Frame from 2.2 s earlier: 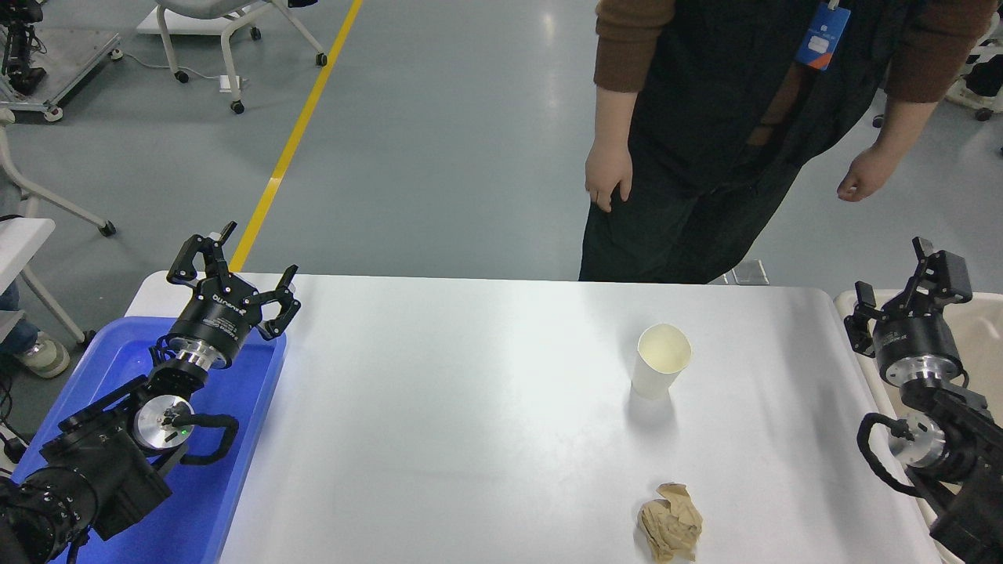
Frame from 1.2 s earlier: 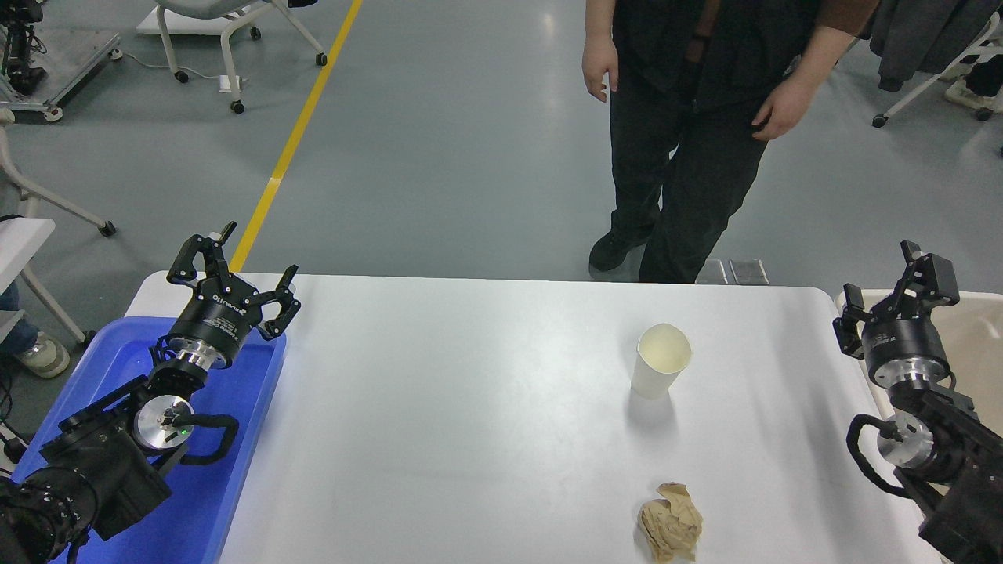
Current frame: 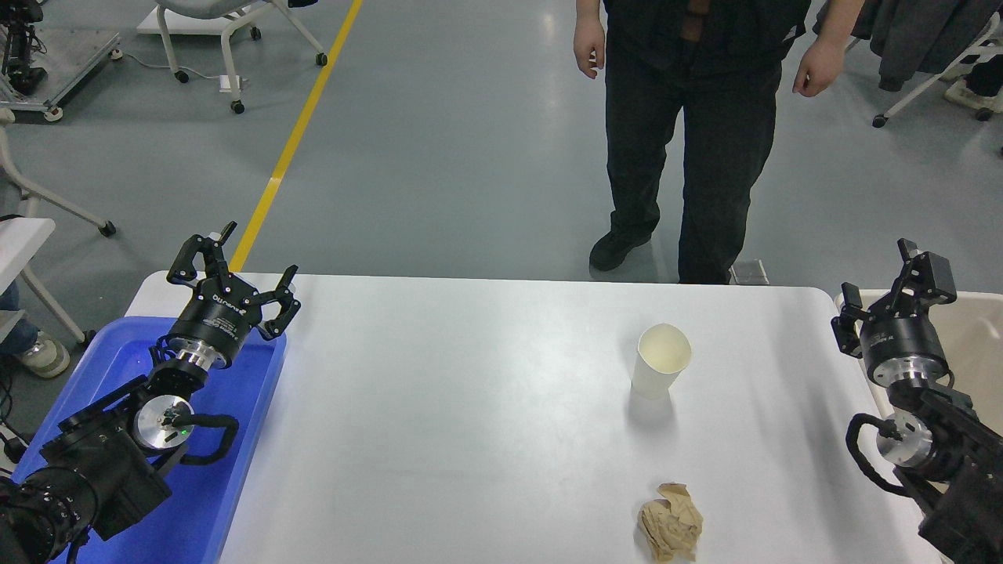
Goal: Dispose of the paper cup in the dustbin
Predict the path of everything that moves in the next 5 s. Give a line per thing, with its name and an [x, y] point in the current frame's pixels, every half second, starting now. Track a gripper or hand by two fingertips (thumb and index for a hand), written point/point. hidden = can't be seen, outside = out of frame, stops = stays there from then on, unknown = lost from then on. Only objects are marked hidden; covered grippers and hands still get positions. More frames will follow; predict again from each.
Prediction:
right gripper: [848, 284]/[903, 241] [854, 280]/[910, 238] [853, 276]/[875, 221] [801, 284]/[803, 252] [752, 292]/[745, 285] [710, 325]/[695, 315] [674, 345]/[661, 334] [664, 361]/[653, 348] [670, 364]/[659, 351] [683, 367]/[669, 351] [688, 362]/[678, 346]
right hand: [795, 88]/[802, 94] [773, 86]/[778, 96] [678, 120]/[679, 132] [663, 103]/[673, 118] [708, 112]/[721, 130] [846, 122]/[861, 138] [956, 129]/[966, 143] [981, 155]/[983, 172] outside outside outside

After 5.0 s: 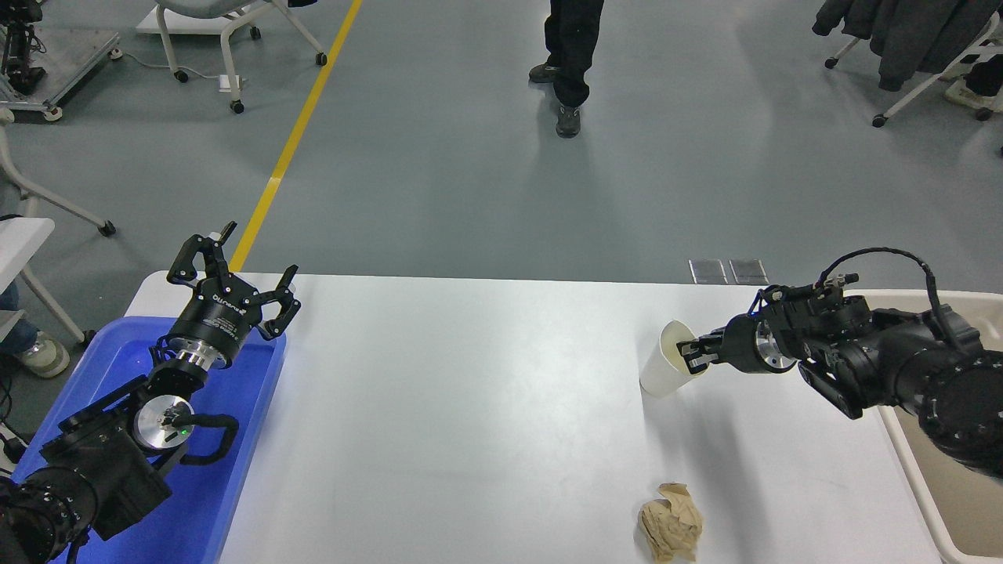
white paper cup: [669, 359] [689, 322] [766, 231] [836, 177] [951, 180] hidden hidden hidden [996, 424] [995, 425] hidden
right gripper: [688, 362]/[679, 346] [714, 325]/[702, 312] [799, 236]/[784, 226] [877, 184]/[861, 175] outside outside outside outside outside outside outside

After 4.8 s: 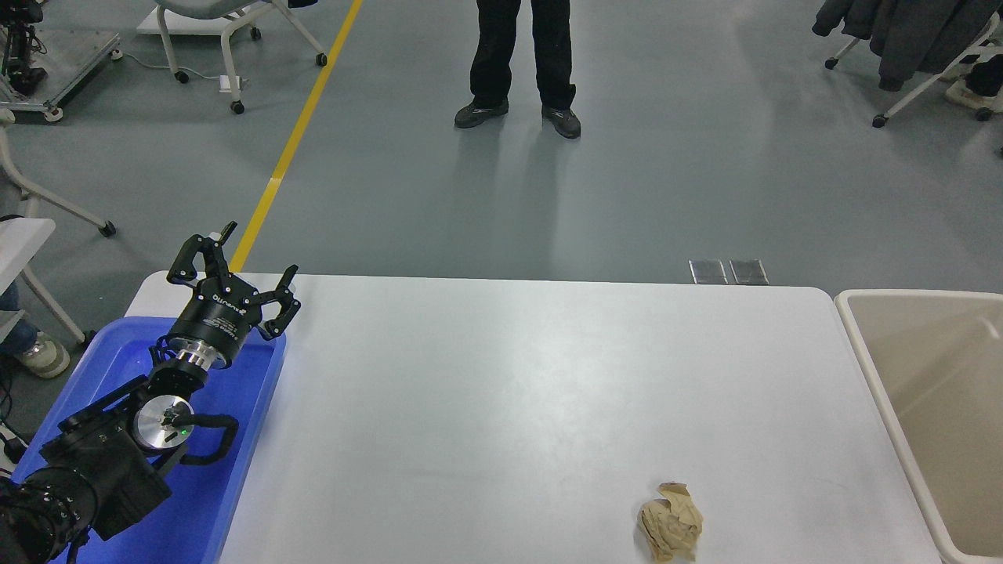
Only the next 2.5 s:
right gripper: outside outside outside outside [895, 145]/[967, 99] [873, 180]/[948, 127]

